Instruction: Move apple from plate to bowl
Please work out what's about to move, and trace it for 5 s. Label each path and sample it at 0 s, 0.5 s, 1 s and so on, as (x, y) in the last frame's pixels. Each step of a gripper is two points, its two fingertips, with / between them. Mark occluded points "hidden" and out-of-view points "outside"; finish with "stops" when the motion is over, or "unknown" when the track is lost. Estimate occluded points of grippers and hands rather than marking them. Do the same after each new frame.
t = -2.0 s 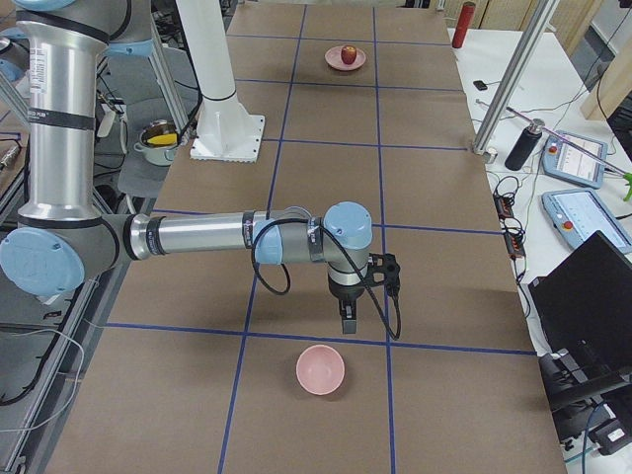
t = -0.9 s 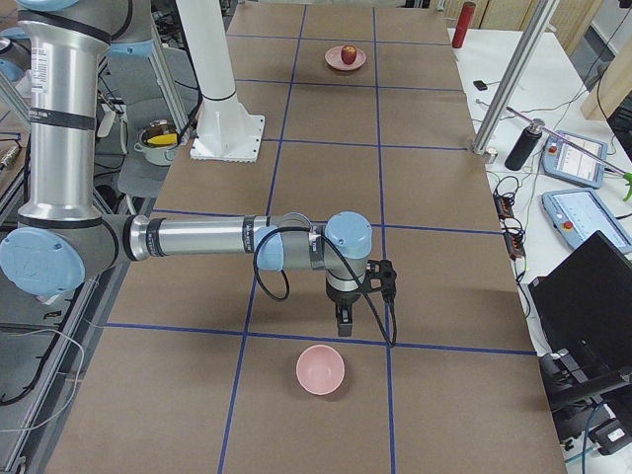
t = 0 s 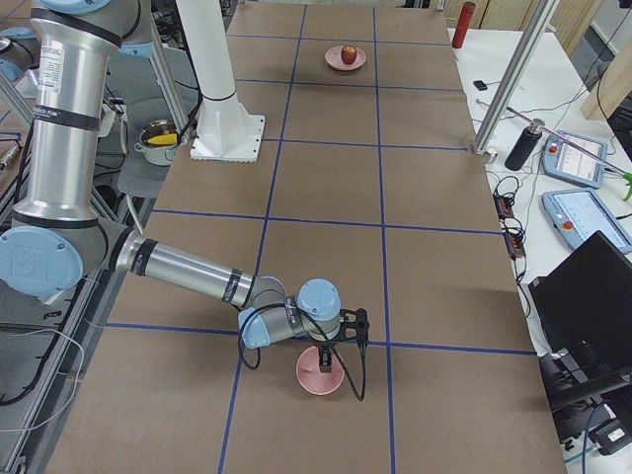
pink bowl: (320, 369) (341, 334) (361, 299) (378, 262) (369, 214) (360, 166) (354, 133) (356, 135) stops
robot's right gripper: (329, 333)/(329, 364) (320, 352)/(320, 360) (345, 326)/(345, 328) (377, 236)/(377, 237) (369, 161)/(369, 162) (354, 129)/(354, 130) (355, 122)/(355, 123) (358, 123)/(357, 124) (357, 127)/(357, 129) (359, 117)/(359, 125) (384, 102)/(384, 117)

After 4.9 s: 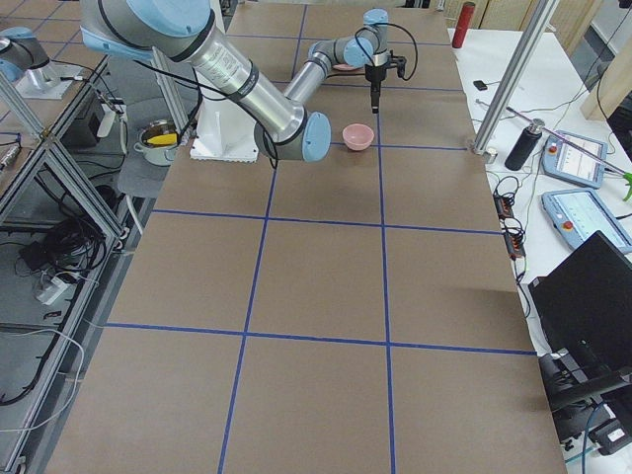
red apple: hidden hidden (349, 54) (349, 54) (349, 54) (349, 54) (349, 54) (349, 54) (354, 62) (361, 72) (361, 89)
robot's left gripper: outside outside outside (362, 5)/(358, 10) (356, 33)/(352, 41) (352, 47)/(348, 56) (351, 52)/(347, 61) (350, 57)/(345, 65) (352, 57)/(348, 64) (363, 66)/(361, 74) (361, 97)/(361, 107)
robot's right gripper: (375, 101)/(374, 114) (403, 131)/(408, 148) (422, 187)/(434, 209) (398, 269)/(413, 300) (374, 305)/(387, 340) (372, 308)/(384, 343) (372, 309)/(384, 344) (371, 309)/(383, 344) (370, 309)/(383, 344) (368, 310)/(380, 346) (366, 312)/(378, 348)

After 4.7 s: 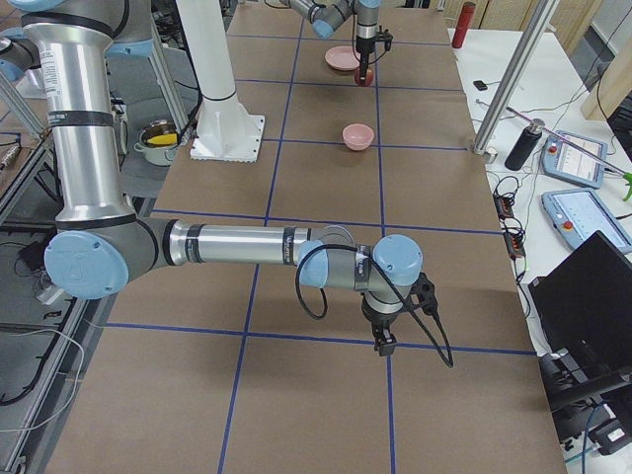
red apple: (363, 76) (360, 99) (356, 122) (356, 131) stops
robot's left gripper: (362, 79)/(361, 87) (359, 109)/(360, 119) (353, 127)/(354, 138) (355, 135)/(355, 146) (355, 133)/(356, 146) (358, 114)/(359, 126) (365, 74)/(362, 86) (376, 33)/(369, 44) outside/(365, 6) outside outside
robot's right gripper: (367, 311)/(379, 347) (366, 313)/(377, 348) (366, 313)/(377, 348) (366, 313)/(377, 348) (365, 313)/(377, 349) (365, 313)/(377, 349) (362, 316)/(373, 351) (360, 317)/(367, 354) stops

